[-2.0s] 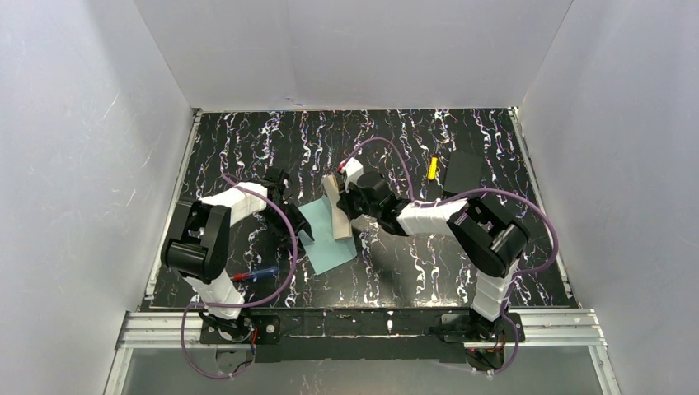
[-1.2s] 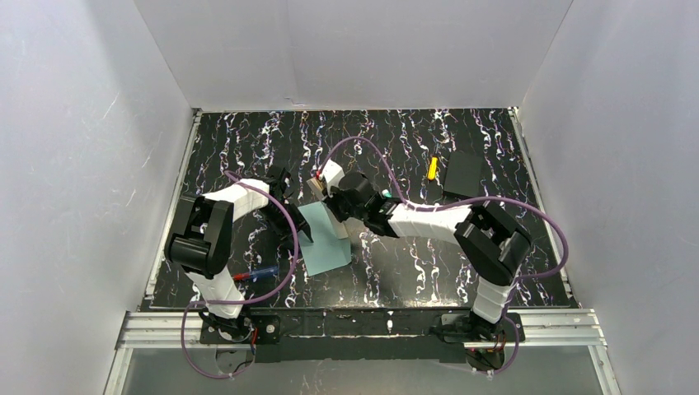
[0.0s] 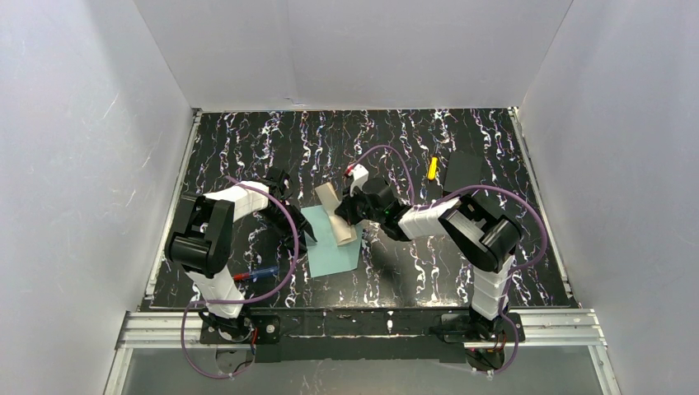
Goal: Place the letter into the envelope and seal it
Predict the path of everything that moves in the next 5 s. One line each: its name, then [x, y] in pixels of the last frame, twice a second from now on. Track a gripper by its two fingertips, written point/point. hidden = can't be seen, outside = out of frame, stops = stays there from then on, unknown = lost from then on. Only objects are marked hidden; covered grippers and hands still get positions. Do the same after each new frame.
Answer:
folded cream letter: [335, 214] [340, 215] [345, 214] [345, 197] [340, 174] [337, 176] [333, 170] [331, 168] [333, 176] [348, 203] [351, 218]
robot's left gripper: [309, 248]/[315, 242] [311, 248]/[317, 242] [312, 247]/[317, 241] [304, 218]/[323, 203] [328, 177]/[335, 171] [333, 160]/[333, 160] [327, 149]/[327, 149] [327, 154]/[327, 154] [321, 162]/[328, 154] [296, 248]/[306, 238] [298, 263]/[308, 254]
robot's right gripper: [336, 211]/[336, 211] [340, 212]/[340, 212] [344, 215]/[344, 215] [349, 188]/[349, 188] [339, 168]/[339, 168] [335, 175]/[335, 176] [330, 193]/[330, 193] [328, 179]/[329, 180] [330, 172]/[330, 172] [347, 225]/[347, 225] [357, 230]/[357, 230]

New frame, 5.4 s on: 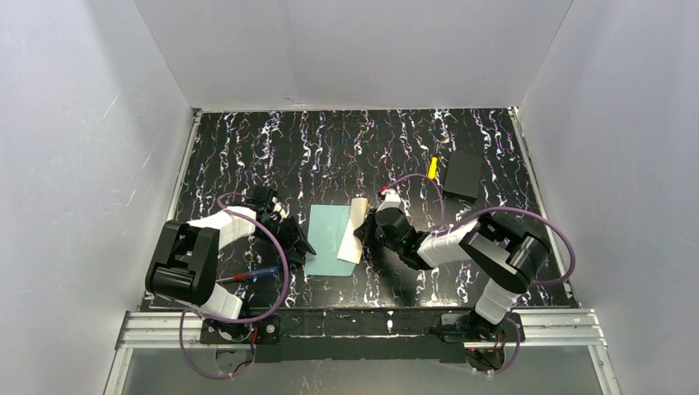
teal envelope: [332, 240] [334, 238] [336, 236] [337, 235] [340, 233] [343, 231] [346, 229] [347, 228] [343, 230] stops
robot's left gripper: [307, 261]/[315, 254] [313, 261]/[320, 253] [319, 260]/[324, 254] [316, 252]/[322, 246] [308, 231]/[317, 225] [331, 230]/[332, 229] [331, 231]/[331, 231] [330, 231]/[332, 230] [323, 219]/[336, 210] [307, 231]/[321, 221] [318, 224]/[326, 217]
robot's right gripper: [356, 232]/[356, 232] [349, 233]/[349, 233] [348, 237]/[348, 237] [339, 230]/[346, 234] [338, 225]/[355, 229] [347, 226]/[353, 227] [350, 219]/[361, 221] [359, 212]/[362, 213] [356, 216]/[356, 216] [354, 217]/[354, 217] [345, 218]/[345, 218]

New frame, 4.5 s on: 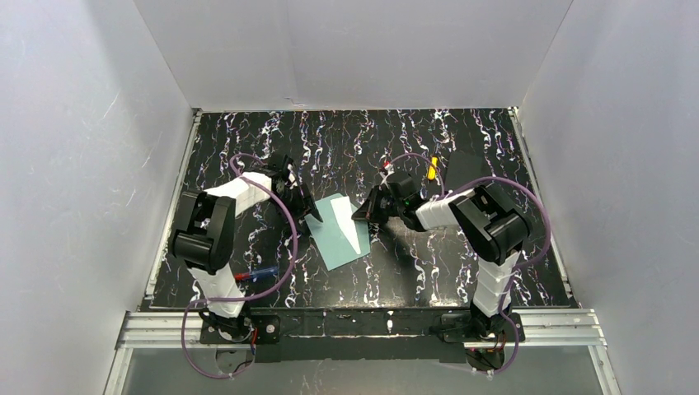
green and white glue stick: hidden hidden hidden hidden hidden [390, 202] [390, 203] [363, 165] [330, 170] [330, 199] [329, 201]
small white glue cap: hidden hidden hidden hidden hidden [394, 211] [393, 212] [363, 176] [336, 181] [339, 205] [338, 208]
robot's left gripper: [307, 231]/[321, 221] [318, 224]/[327, 217] [315, 222]/[325, 214] [312, 234]/[320, 226] [304, 230]/[318, 220] [286, 216]/[303, 204] [278, 215]/[298, 202] [310, 178]/[322, 168] [316, 179]/[325, 166] [311, 188]/[319, 178] [317, 196]/[323, 186]
robot's right gripper: [353, 217]/[353, 217] [345, 218]/[345, 218] [345, 213]/[352, 215] [357, 201]/[366, 203] [387, 196]/[406, 197] [381, 200]/[396, 197] [386, 199]/[392, 198] [360, 157]/[363, 159] [322, 166]/[325, 164] [323, 197]/[327, 193] [320, 201]/[323, 197]

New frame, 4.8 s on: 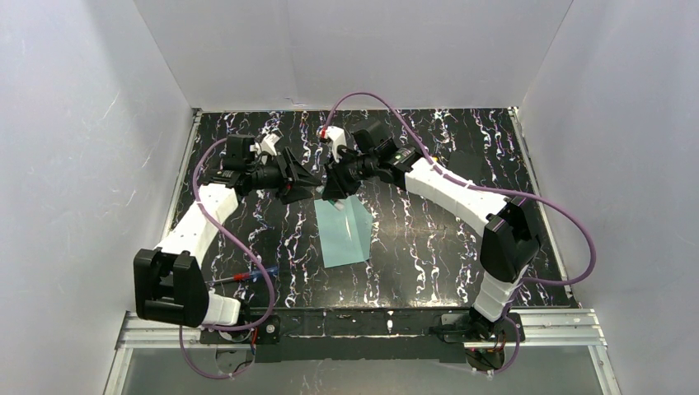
green and white glue stick: [330, 199] [327, 206] [326, 199] [322, 176] [320, 163] [318, 159] [319, 161] [320, 162] [311, 156] [311, 164] [318, 179]
small white glue cap: [339, 205] [335, 213] [336, 206] [335, 180] [333, 166] [332, 162] [330, 164] [332, 166] [349, 158] hidden hidden
robot's left gripper: [315, 193]/[321, 183] [322, 200]/[323, 196] [320, 198]/[321, 194] [316, 169]/[317, 165] [315, 158]/[315, 154] [315, 160]/[315, 148] [316, 162]/[315, 157] [316, 160]/[316, 156] [313, 158]/[313, 155] [307, 155]/[307, 151] [323, 188]/[325, 185]
robot's right gripper: [322, 198]/[326, 194] [319, 205]/[322, 201] [320, 197]/[333, 191] [333, 162]/[343, 176] [333, 155]/[334, 166] [331, 157]/[332, 161] [324, 157]/[325, 161] [327, 155]/[327, 159] [342, 157]/[342, 161] [369, 154]/[373, 157] [405, 205]/[412, 205]

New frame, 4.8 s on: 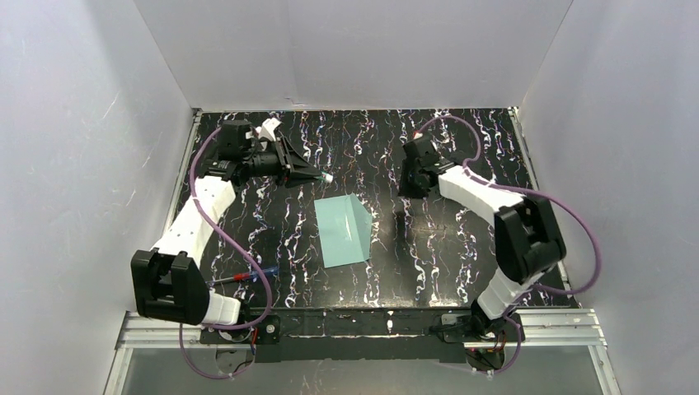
green and white glue stick: [317, 175] [321, 187] [325, 199] [325, 202] [327, 200] [327, 194] [325, 184] [321, 178] stops
robot's left gripper: [319, 175]/[320, 173] [329, 200]/[331, 197] [329, 202]/[332, 200] [330, 200]/[332, 198] [332, 201]/[334, 199] [331, 193]/[333, 191] [327, 178]/[329, 176] [322, 170]/[324, 168] [323, 178]/[325, 179] [327, 179]/[329, 182] [329, 176]/[330, 179]
robot's right gripper: [399, 193]/[405, 195] [402, 204]/[422, 205] [402, 206]/[417, 206] [359, 182]/[373, 175] [331, 210]/[339, 196] [328, 199]/[331, 195] [322, 185]/[325, 183] [316, 178]/[319, 178] [318, 182]/[333, 177] [313, 167]/[329, 168] [314, 166]/[326, 165]

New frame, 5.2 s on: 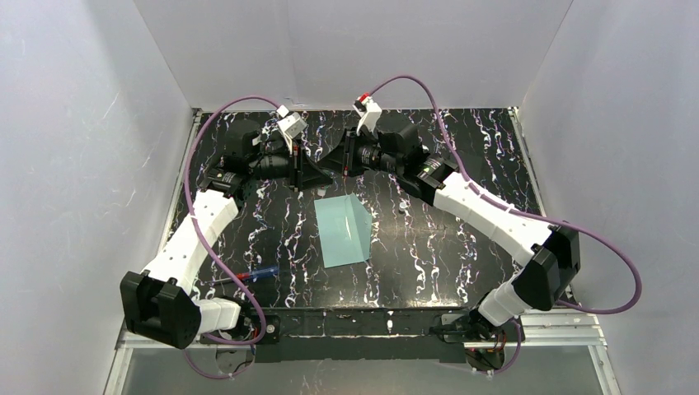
green and white glue stick: [323, 176] [317, 170] [315, 172] [324, 190] [325, 191] [320, 184] [319, 180] [327, 182] [327, 185] [324, 186] [322, 184]
robot's left gripper: [331, 176]/[332, 178] [321, 170]/[323, 173] [319, 177]/[321, 180] [333, 196]/[333, 198] [335, 197]/[335, 200] [329, 189]/[330, 192] [323, 182]/[325, 185] [337, 191]/[338, 193] [335, 190]/[336, 192] [330, 192]/[332, 195] [329, 188]/[330, 191]
robot's right gripper: [319, 165]/[321, 164] [316, 160]/[319, 161] [304, 151]/[322, 166] [330, 175]/[342, 170] [331, 190]/[334, 188] [327, 182]/[331, 183] [320, 164]/[331, 174] [338, 174]/[352, 177] [330, 173]/[341, 176] [322, 180]/[334, 181] [322, 180]/[326, 181]

